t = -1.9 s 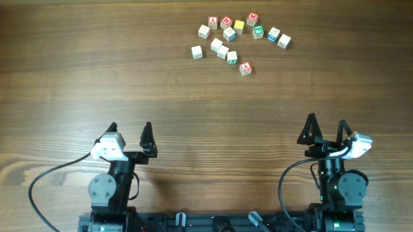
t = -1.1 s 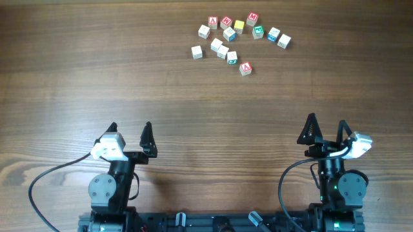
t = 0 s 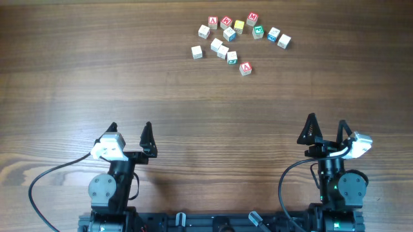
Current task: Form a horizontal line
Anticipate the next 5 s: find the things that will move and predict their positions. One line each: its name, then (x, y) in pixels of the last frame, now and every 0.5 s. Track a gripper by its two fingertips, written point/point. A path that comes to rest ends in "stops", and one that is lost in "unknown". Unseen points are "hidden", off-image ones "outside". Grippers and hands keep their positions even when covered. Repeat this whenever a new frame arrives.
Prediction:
robot's left gripper: (116, 124)/(148, 123) (116, 124)/(148, 123) (130, 124)/(159, 127) (134, 101)/(163, 103) (143, 98)/(170, 100) (138, 69)/(166, 64) (156, 25)/(189, 25) (188, 43)/(216, 43) (195, 50)/(204, 49) (193, 46)/(200, 45) (209, 69)/(215, 69)

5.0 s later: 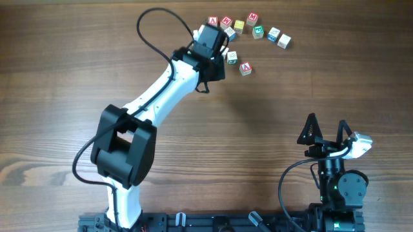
robot's left gripper: (209, 69)/(215, 69) (206, 84)/(212, 83) (211, 87)/(217, 87) (202, 86)/(229, 87) (200, 87)/(228, 88) (195, 66)/(228, 67) (182, 57)/(218, 56) (132, 95)/(172, 89) (83, 152)/(123, 134) (74, 171)/(115, 152) (74, 171)/(115, 152)
robot's right gripper: (312, 114)/(341, 120) (312, 114)/(341, 120) (312, 114)/(341, 120) (312, 114)/(341, 120) (312, 114)/(341, 120) (312, 114)/(341, 120) (312, 114)/(341, 120) (312, 114)/(341, 120) (309, 113)/(327, 116) (285, 83)/(307, 91) (255, 52)/(279, 52)

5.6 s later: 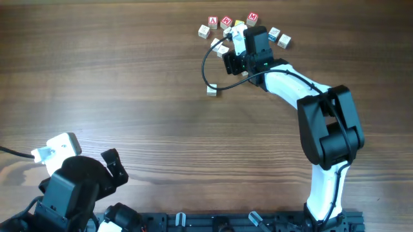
white block with green side: hidden (232, 58) hidden hidden hidden (226, 82) hidden (229, 84) stops
white block with red side: (223, 52) (223, 52) (220, 51) (220, 51) (220, 51) (220, 51) (220, 51) hidden hidden hidden (222, 35)
robot's right gripper: (224, 57)/(241, 49) (227, 59)/(237, 54) (228, 49)/(234, 46) (243, 41)/(251, 38) (240, 71)/(247, 71) (224, 81)/(231, 81) (217, 84)/(244, 84) (210, 49)/(238, 41) (210, 59)/(226, 50) (210, 55)/(221, 48) (215, 50)/(222, 47)

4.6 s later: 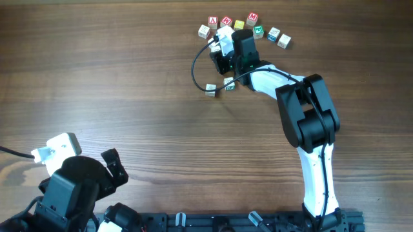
white block with red side: hidden (222, 35) hidden hidden hidden (241, 84) stops
robot's right gripper: (212, 55)/(220, 50) (218, 39)/(225, 36) (238, 66)/(246, 64) (237, 82)/(245, 81) (232, 87)/(253, 84) (236, 72)/(251, 71) (234, 69)/(244, 69) (230, 64)/(231, 65) (250, 55)/(250, 55) (230, 66)/(230, 66) (238, 69)/(238, 69)

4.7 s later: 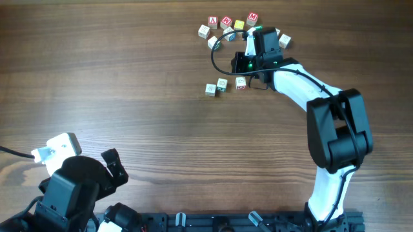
robot's right gripper: (233, 63)/(233, 63) (244, 58)/(252, 59) (214, 75)/(235, 76) (212, 71)/(227, 73) (217, 80)/(228, 82) (214, 47)/(246, 56) (222, 67)/(254, 74) (220, 70)/(252, 74) (206, 71)/(233, 79) (212, 72)/(223, 75) (248, 71)/(254, 74)

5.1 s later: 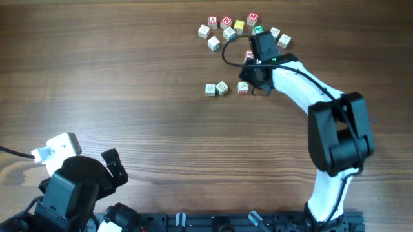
white block with red side: (243, 88) (242, 90) (238, 90) (233, 88) (229, 90) (228, 91) stops
robot's right gripper: (248, 77)/(252, 79) (257, 97)/(257, 97) (244, 89)/(247, 91) (239, 81)/(242, 82) (234, 86)/(236, 87) (239, 94)/(240, 94) (237, 96)/(237, 96) (238, 92)/(239, 92) (234, 90)/(234, 90) (236, 88)/(237, 88) (215, 52)/(215, 52)

